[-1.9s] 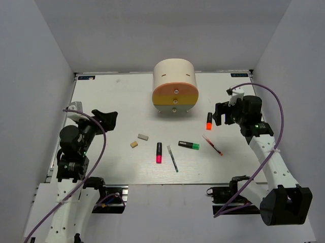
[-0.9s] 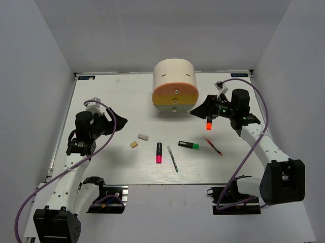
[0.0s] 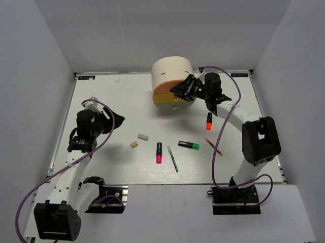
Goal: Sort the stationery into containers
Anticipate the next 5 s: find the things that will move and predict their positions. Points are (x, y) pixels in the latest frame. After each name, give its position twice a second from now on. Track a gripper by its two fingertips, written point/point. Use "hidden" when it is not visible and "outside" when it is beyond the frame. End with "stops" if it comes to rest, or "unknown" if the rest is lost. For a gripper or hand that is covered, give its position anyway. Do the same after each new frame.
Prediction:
robot's left gripper: (114, 122)/(124, 118) (116, 122)/(123, 119) (120, 125)/(126, 122) (120, 125)/(126, 122) (120, 125)/(126, 122) (123, 130)/(129, 127) (128, 130)/(135, 125) (135, 132)/(143, 130) (139, 140)/(147, 137) (141, 141)/(149, 135) (144, 137)/(146, 134)
robot's right gripper: (170, 90)/(174, 94) (172, 92)/(172, 93) (172, 93)/(175, 97) (173, 87)/(176, 92) (174, 88)/(176, 90) (176, 95)/(178, 96) (177, 97)/(179, 100) (177, 110)/(183, 115) (186, 112)/(189, 111) (187, 115)/(191, 113) (188, 116)/(192, 114)

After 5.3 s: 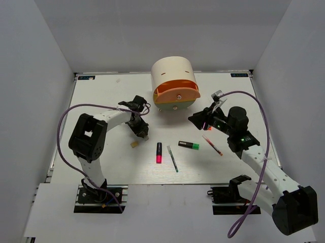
grey eraser: (145, 137) (156, 98) hidden hidden hidden hidden hidden hidden hidden hidden hidden
tan eraser: (134, 144) (134, 144) (134, 144) (134, 144) (134, 144) (134, 144) (134, 144) (134, 144) (136, 137) (142, 120) (164, 92)
robot's left gripper: (143, 136)/(146, 134) (156, 93)/(159, 92) (169, 73)/(172, 74) (172, 78)/(178, 81) (169, 70)/(181, 77) (131, 102)/(147, 103) (115, 124)/(129, 120) (113, 128)/(128, 124) (113, 129)/(128, 127) (128, 122)/(137, 123) (147, 130)/(157, 131)
robot's right gripper: (188, 117)/(193, 114) (189, 120)/(194, 116) (190, 124)/(195, 119) (190, 125)/(196, 119) (187, 129)/(192, 122) (165, 147)/(162, 135) (140, 152)/(136, 141) (134, 149)/(131, 140) (135, 147)/(134, 144) (139, 119)/(139, 116) (165, 92)/(166, 89)

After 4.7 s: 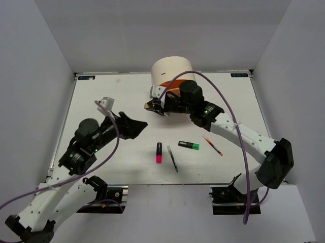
tan eraser: (147, 106) (173, 85) (178, 83) hidden hidden hidden hidden hidden hidden hidden hidden
robot's left gripper: (137, 121)/(147, 122) (147, 131)/(158, 132) (147, 137)/(157, 138) (145, 141)/(156, 141) (145, 143)/(157, 143) (144, 146)/(156, 145) stops
robot's right gripper: (146, 107)/(147, 104) (171, 87)/(173, 84) (178, 84)/(180, 81) (176, 85)/(179, 80) (178, 82)/(178, 81) (177, 98)/(177, 98) (179, 92)/(179, 92) (178, 87)/(178, 87) (177, 105)/(181, 98) (177, 106)/(183, 105) (172, 100)/(178, 104)

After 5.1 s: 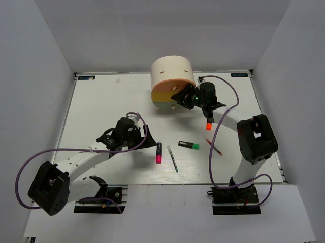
pink-capped highlighter: (159, 153) (159, 153) (159, 153) (159, 153) (159, 153) (159, 152) (168, 127) (171, 102) (169, 99) (169, 102) (169, 103)
robot's left gripper: (143, 146)/(156, 144) (143, 146)/(156, 144) (146, 145)/(160, 143) (150, 150)/(163, 149) (155, 150)/(163, 150) (157, 150)/(162, 151) (170, 120)/(174, 124) (174, 91)/(178, 95) (171, 88)/(175, 93) (169, 75)/(181, 90) (154, 109)/(168, 117)
robot's right gripper: (172, 97)/(177, 101) (172, 97)/(175, 100) (174, 100)/(175, 101) (177, 109)/(179, 110) (177, 111)/(182, 115) (188, 116)/(191, 117) (191, 122)/(193, 119) (193, 134)/(195, 130) (193, 138)/(196, 126) (194, 148)/(194, 135) (192, 151)/(192, 142)

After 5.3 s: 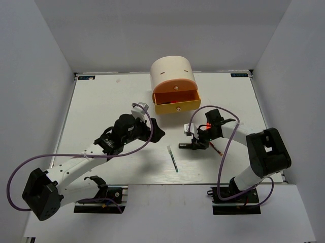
green-capped highlighter: (189, 146) (187, 116) (185, 96) hidden hidden hidden hidden hidden hidden hidden hidden
orange-capped highlighter: (209, 121) hidden (209, 121) (209, 121) (209, 121) (209, 121) (209, 121) (211, 108) (201, 98) (191, 98) (185, 100)
robot's left gripper: (151, 129)/(164, 132) (155, 135)/(168, 137) (156, 137)/(168, 139) (154, 140)/(167, 141) stops
robot's right gripper: (192, 148)/(192, 144) (189, 116)/(190, 111) (186, 94)/(188, 88) (191, 90)/(191, 90) (212, 95)/(216, 94) (206, 118)/(211, 118) (207, 120)/(214, 120) (210, 115)/(213, 115) (198, 95)/(201, 92) (187, 94)/(187, 90) (184, 94)/(184, 93)

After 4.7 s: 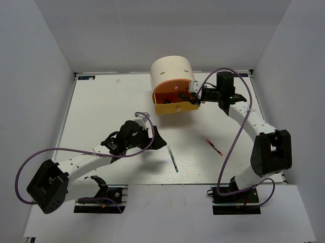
orange-capped highlighter: (189, 99) (182, 100) (182, 100) (181, 100) hidden hidden hidden hidden hidden hidden hidden
robot's right gripper: (184, 99)/(185, 89) (182, 97)/(182, 97) (181, 105)/(181, 105) (180, 108)/(180, 108) (179, 100)/(179, 100) (179, 97)/(179, 97) (179, 96)/(180, 96) (176, 105)/(176, 105) (166, 102)/(166, 102) (164, 96)/(164, 96) (169, 114)/(175, 105)

